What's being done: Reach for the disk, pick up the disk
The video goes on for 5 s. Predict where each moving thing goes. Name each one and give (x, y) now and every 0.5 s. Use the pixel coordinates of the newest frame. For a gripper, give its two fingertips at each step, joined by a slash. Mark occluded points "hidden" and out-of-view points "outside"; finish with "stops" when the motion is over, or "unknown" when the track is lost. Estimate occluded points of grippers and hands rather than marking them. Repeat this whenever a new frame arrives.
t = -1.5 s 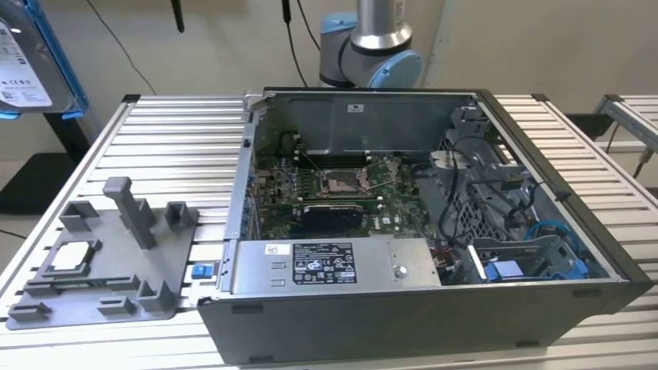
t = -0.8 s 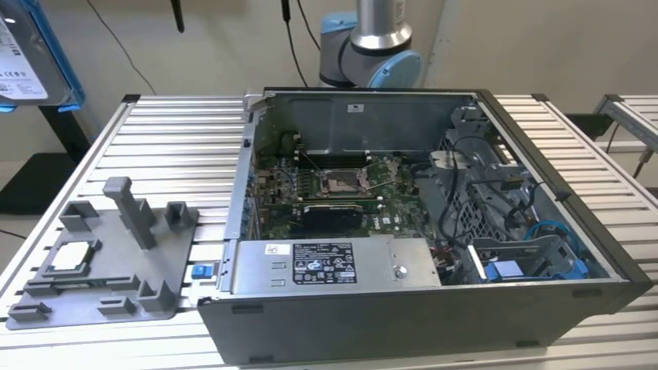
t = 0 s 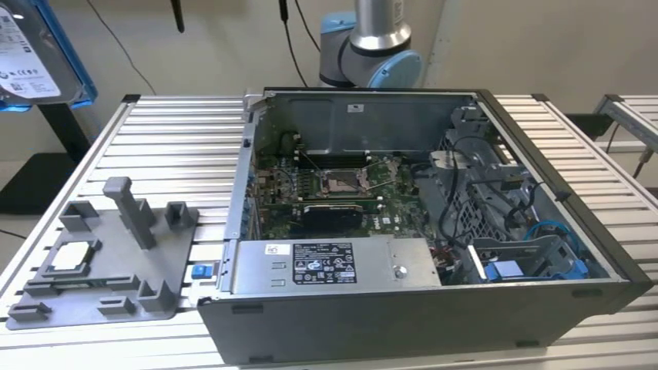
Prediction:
hard disk in blue caddy: (22, 50) (23, 51) (24, 51) (26, 51) (27, 51) (31, 51) (39, 52) (48, 53) (62, 54) (81, 56) (99, 58)
gripper: outside outside outside outside outside outside (2, 37)/(2, 37) (13, 38)/(13, 38) (29, 39)/(29, 39) (52, 41)/(52, 41) (73, 44)/(73, 44)

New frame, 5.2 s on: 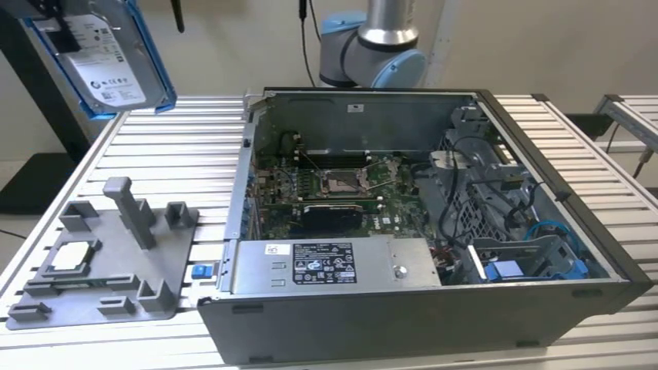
hard disk in blue caddy: (107, 59) (122, 60) (137, 62) (151, 63) (164, 65) (177, 67) (188, 67) (200, 68) (211, 68) (215, 66) (218, 64)
gripper: (81, 45)/(81, 45) (99, 48)/(99, 48) (114, 51)/(114, 51) (129, 53)/(129, 53) (142, 55)/(142, 55) (157, 57)/(157, 57) (175, 60)/(175, 60) (191, 63)/(191, 63) (192, 59)/(192, 59) (193, 53)/(193, 53) (198, 52)/(198, 52)

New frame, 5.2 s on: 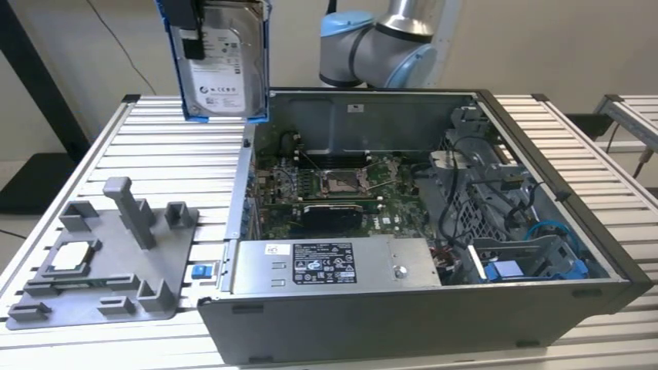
hard disk in blue caddy: (220, 64) (239, 64) (258, 64) (277, 63) (295, 63) (313, 62) (324, 58) (326, 52) (334, 53) (345, 54) (363, 55)
gripper: (203, 52)/(203, 52) (219, 54)/(219, 54) (239, 55)/(239, 55) (258, 54)/(258, 54) (278, 54)/(278, 54) (296, 54)/(296, 54) (306, 49)/(306, 49) (305, 44)/(305, 44) (310, 44)/(310, 44) (324, 45)/(324, 45) (343, 47)/(343, 47)

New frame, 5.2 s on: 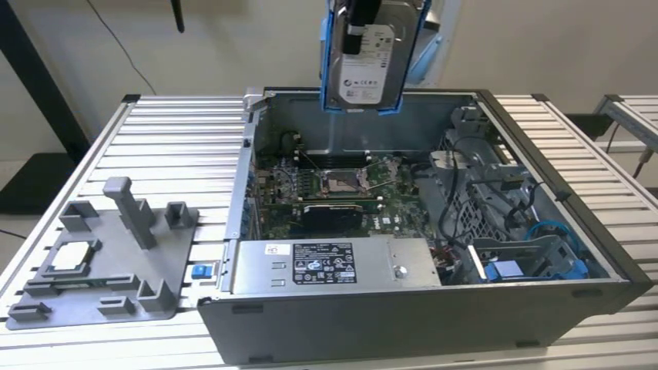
hard disk in blue caddy: (370, 55) (385, 56) (401, 57) (413, 58) (419, 59) (419, 59) (421, 59) (431, 59) (442, 59) (452, 59) (458, 60)
gripper: (351, 48)/(351, 48) (369, 49)/(369, 49) (385, 51)/(385, 51) (398, 52)/(398, 52) (403, 52)/(403, 52) (403, 52)/(403, 52) (404, 52)/(404, 52) (413, 52)/(413, 52) (426, 52)/(426, 52) (436, 53)/(436, 53) (442, 54)/(442, 54)

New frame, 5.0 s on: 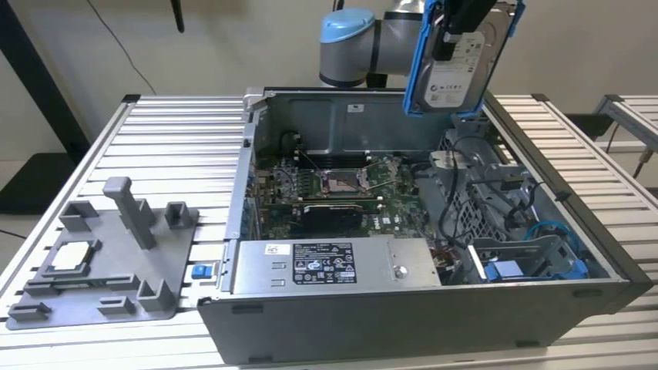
hard disk in blue caddy: (458, 60) (461, 60) (463, 60) (466, 58) (471, 61) (477, 65) (482, 69) (489, 74) (496, 79) (505, 85) (514, 92)
gripper: (442, 54)/(442, 54) (445, 55)/(445, 55) (446, 54)/(446, 54) (448, 52)/(448, 52) (454, 53)/(454, 53) (460, 56)/(460, 56) (464, 60)/(464, 60) (469, 65)/(469, 65) (476, 70)/(476, 70) (484, 76)/(484, 76) (492, 82)/(492, 82)

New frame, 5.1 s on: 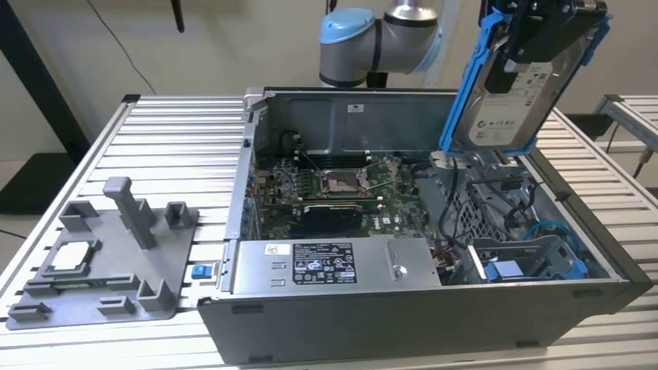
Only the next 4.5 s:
hard disk in blue caddy: (516, 94) (526, 101) (537, 109) (546, 121) (556, 133) (566, 145) (573, 157) (580, 170) (586, 182) (590, 189)
gripper: (494, 84)/(494, 84) (503, 92)/(503, 92) (514, 102)/(514, 102) (523, 112)/(523, 112) (528, 124)/(528, 124) (541, 135)/(541, 135) (555, 152)/(555, 152) (563, 167)/(563, 167) (567, 175)/(567, 175) (569, 181)/(569, 181)

